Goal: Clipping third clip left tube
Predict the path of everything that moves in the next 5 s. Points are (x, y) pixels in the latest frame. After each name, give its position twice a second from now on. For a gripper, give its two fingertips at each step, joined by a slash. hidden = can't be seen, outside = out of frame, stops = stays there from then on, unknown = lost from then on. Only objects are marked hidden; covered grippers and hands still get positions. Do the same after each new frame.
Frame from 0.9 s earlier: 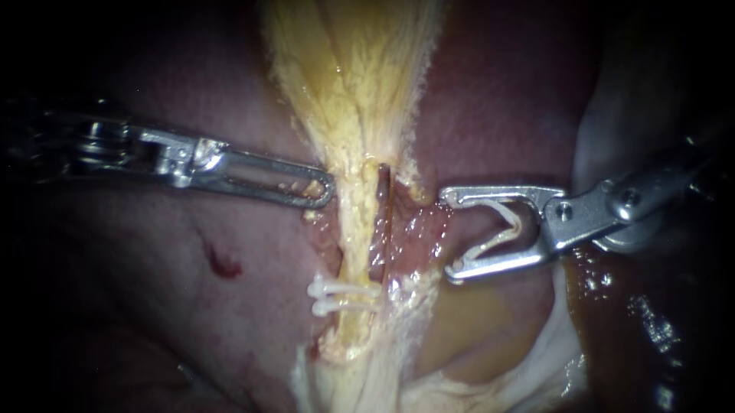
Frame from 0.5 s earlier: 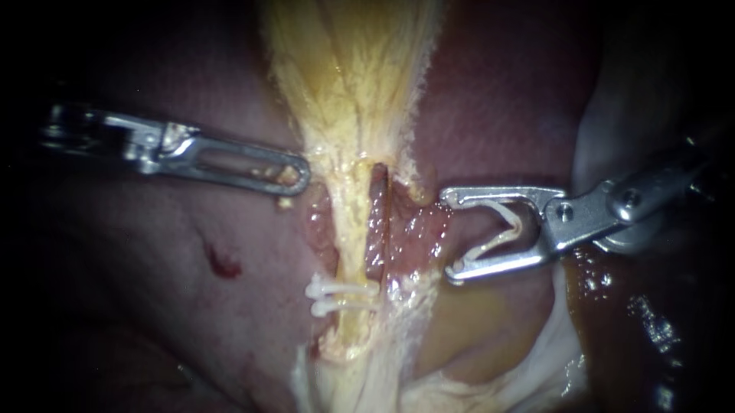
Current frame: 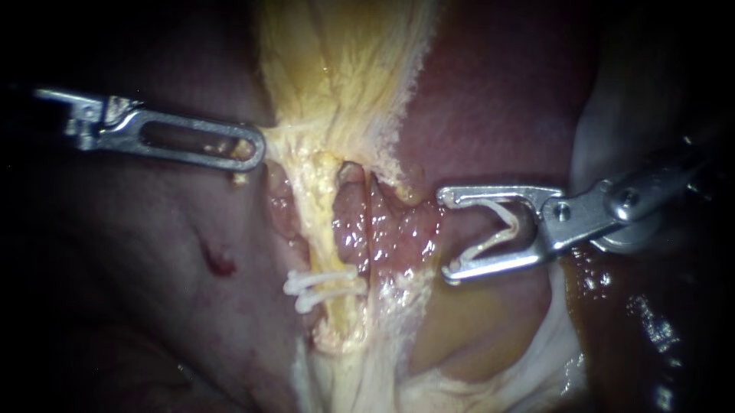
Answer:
white surgical clip: (485, 232) (420, 246) (386, 251) (368, 255) (332, 270) (305, 275) (303, 269) (306, 260) (309, 252) (310, 239) (314, 237)
right gripper: (439, 196)/(443, 276) (376, 217)/(380, 290) (345, 225)/(349, 291) (330, 229)/(333, 293) (292, 246)/(298, 311) (262, 254)/(272, 313) (258, 248)/(270, 306) (260, 240)/(273, 296) (263, 232)/(276, 286) (265, 217)/(273, 269) (271, 222)/(275, 257)

